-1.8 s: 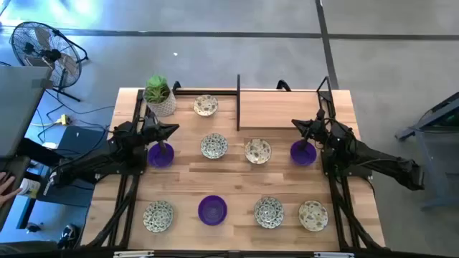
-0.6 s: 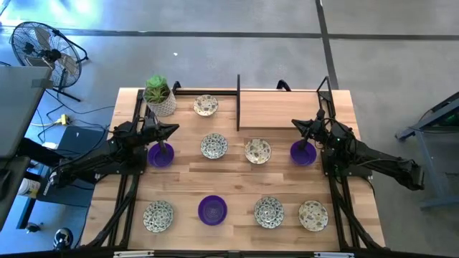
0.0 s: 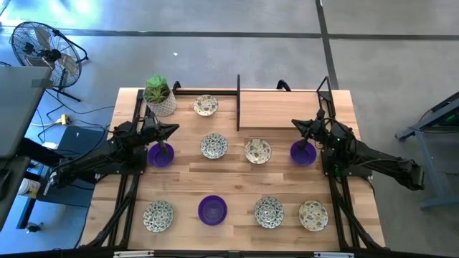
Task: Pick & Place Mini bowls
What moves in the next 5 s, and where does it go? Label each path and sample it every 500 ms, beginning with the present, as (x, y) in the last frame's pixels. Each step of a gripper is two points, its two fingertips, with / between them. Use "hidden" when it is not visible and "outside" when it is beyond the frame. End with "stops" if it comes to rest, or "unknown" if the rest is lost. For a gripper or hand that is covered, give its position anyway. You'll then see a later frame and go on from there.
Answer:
cream floral mini bowl: (257, 151) (257, 151) (257, 151) (257, 151) (257, 151) (257, 151) (257, 150) (257, 149) (257, 148) (260, 138) (278, 115)
robot's right gripper: (292, 121)/(292, 121) (292, 121)/(292, 121) (292, 118)/(292, 118) (300, 118)/(300, 118) (284, 119)/(284, 119) (266, 141)/(266, 141) (259, 156)/(260, 153) (263, 164)/(263, 157) (258, 161)/(258, 159) (256, 155)/(256, 154) (280, 128)/(281, 127)

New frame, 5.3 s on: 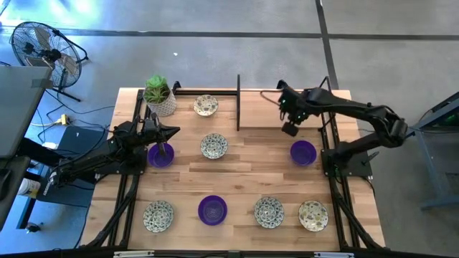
cream floral mini bowl: (298, 100) hidden hidden hidden hidden hidden (313, 99) stops
robot's left gripper: (180, 129)/(180, 129) (180, 129)/(180, 129) (180, 129)/(180, 129) (180, 129)/(180, 129) (180, 129)/(180, 129) (180, 130)/(180, 130) (180, 131)/(180, 131) (191, 141)/(191, 141) (200, 169)/(200, 169) (201, 192)/(203, 196) (204, 194)/(208, 200)
robot's right gripper: (293, 119)/(293, 118) (302, 112)/(302, 111) (304, 110)/(304, 109) (304, 110)/(304, 109) (305, 109)/(308, 105) (285, 111)/(285, 110) (269, 124)/(269, 124) (268, 129)/(268, 129) (267, 131)/(267, 131) stops

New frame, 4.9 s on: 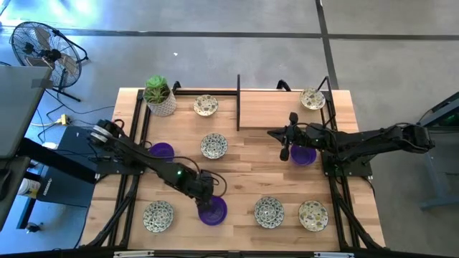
purple mini bowl: (212, 210) (219, 198) (227, 187) (234, 175) (242, 167) (244, 165) stops
robot's left gripper: (203, 192)/(207, 199) (204, 198)/(205, 199) (205, 193)/(205, 193) (227, 163)/(227, 163) (238, 152)/(238, 152) (239, 150)/(240, 151) (236, 143)/(237, 145) (224, 141)/(224, 141) (215, 141)/(215, 141) (212, 144)/(212, 144) (212, 145)/(212, 145)
robot's right gripper: (267, 133)/(267, 132) (267, 133)/(267, 133) (268, 132)/(268, 132) (268, 132)/(268, 132) (268, 132)/(268, 132) (268, 131)/(268, 131) (268, 131)/(268, 131) (267, 134)/(267, 134) (263, 140)/(263, 140) (253, 155)/(253, 150) (254, 175)/(252, 168)

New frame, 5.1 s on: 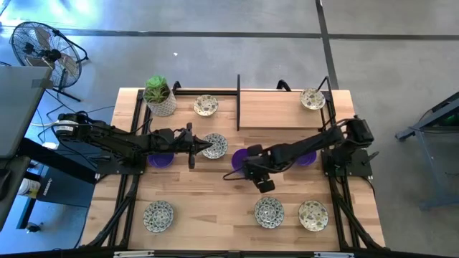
purple mini bowl: (245, 161) (245, 161) (249, 160) (249, 160) (249, 160) (251, 158) (260, 144) (270, 127) (281, 107) (283, 103) (283, 100)
robot's right gripper: (254, 175)/(252, 169) (252, 172)/(251, 171) (261, 158)/(261, 158) (261, 152)/(262, 149) (254, 150)/(257, 146) (254, 154)/(256, 152) (254, 152)/(254, 152) (278, 116)/(278, 116) (286, 93)/(286, 93) stops

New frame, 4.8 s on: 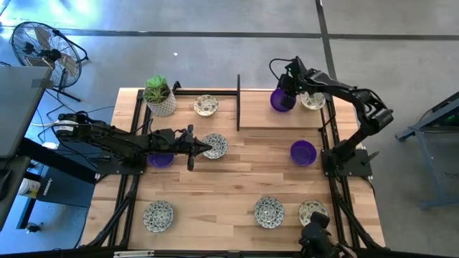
robot's right gripper: (286, 91)/(286, 90) (287, 93)/(288, 92) (287, 93)/(289, 89) (285, 104)/(285, 104) (290, 104)/(290, 104) (294, 108)/(294, 108) (284, 103)/(284, 103) (277, 132)/(277, 132) (273, 181)/(274, 177) (269, 202)/(270, 196) (268, 202)/(269, 200)

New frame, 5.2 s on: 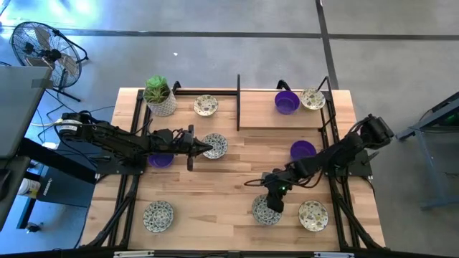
blue-green patterned mini bowl: (267, 209) (265, 176) (266, 147) (267, 141) (268, 140) (268, 140) (268, 140) (268, 140) (268, 138) (262, 122) (259, 109)
robot's right gripper: (267, 199)/(267, 199) (267, 162)/(267, 161) (271, 137)/(271, 136) (271, 134)/(273, 132) (274, 133)/(276, 129) (275, 155)/(275, 150) (274, 155)/(275, 147) (272, 156)/(272, 149) (269, 152)/(269, 151) (266, 133)/(266, 132) (263, 117)/(263, 117)

